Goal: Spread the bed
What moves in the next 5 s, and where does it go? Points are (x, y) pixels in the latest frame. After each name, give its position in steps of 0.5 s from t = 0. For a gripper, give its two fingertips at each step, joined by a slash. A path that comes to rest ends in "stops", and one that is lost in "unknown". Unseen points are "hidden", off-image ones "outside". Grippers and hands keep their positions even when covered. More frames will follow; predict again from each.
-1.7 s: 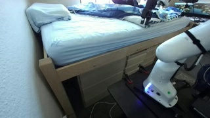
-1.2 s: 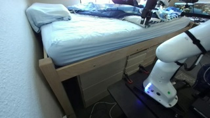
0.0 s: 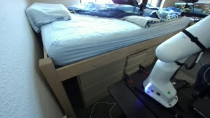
gripper: (144, 9)/(141, 14) (147, 5)/(143, 12) (152, 5)/(148, 12) (155, 6)/(151, 13) (157, 8)/(153, 14) (158, 9)/(154, 15) (158, 9)/(154, 16) (156, 11)/(153, 18) (154, 13)/(153, 17) (153, 14)/(152, 15) (149, 10)/(149, 11)

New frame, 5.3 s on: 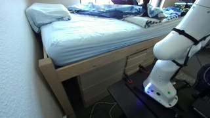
blue checkered blanket: (130, 13) (130, 13) (130, 13) (129, 14) (129, 14) (129, 14) (128, 14) (128, 15) (127, 16) (125, 16) (124, 17)
dark navy cloth: (126, 2) (126, 3) (126, 3) (126, 4) (127, 5) (127, 5) (127, 5) (127, 5) (126, 6) stops
gripper: (146, 8)/(145, 9) (140, 8)/(139, 8) (132, 8)/(132, 8) (126, 8)/(125, 8) (120, 8)/(120, 8) (118, 8)/(118, 8) (118, 9)/(118, 9) (114, 10)/(114, 11) (105, 12)/(105, 13) (95, 16)/(96, 16) (89, 17)/(90, 18)

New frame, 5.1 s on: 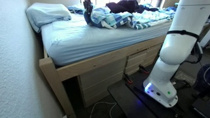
blue checkered blanket: (123, 17) (122, 17) (121, 17) (121, 17) (121, 17) (121, 17) (120, 17) stops
gripper: (88, 16)/(89, 17) (84, 11)/(85, 11) (83, 11)/(84, 11) (82, 7)/(83, 8) (83, 8)/(85, 9) (83, 9)/(85, 10) (82, 14)/(84, 14) (80, 14)/(81, 14) (79, 15)/(80, 15) (78, 15)/(80, 15) (77, 17)/(80, 16)

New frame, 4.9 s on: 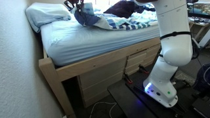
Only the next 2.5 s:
blue checkered blanket: (118, 18) (118, 18) (115, 20) stops
gripper: (78, 16)/(79, 16) (76, 17)/(82, 16) (60, 14)/(74, 12) (42, 14)/(62, 13) (43, 12)/(62, 11) (46, 8)/(64, 8)

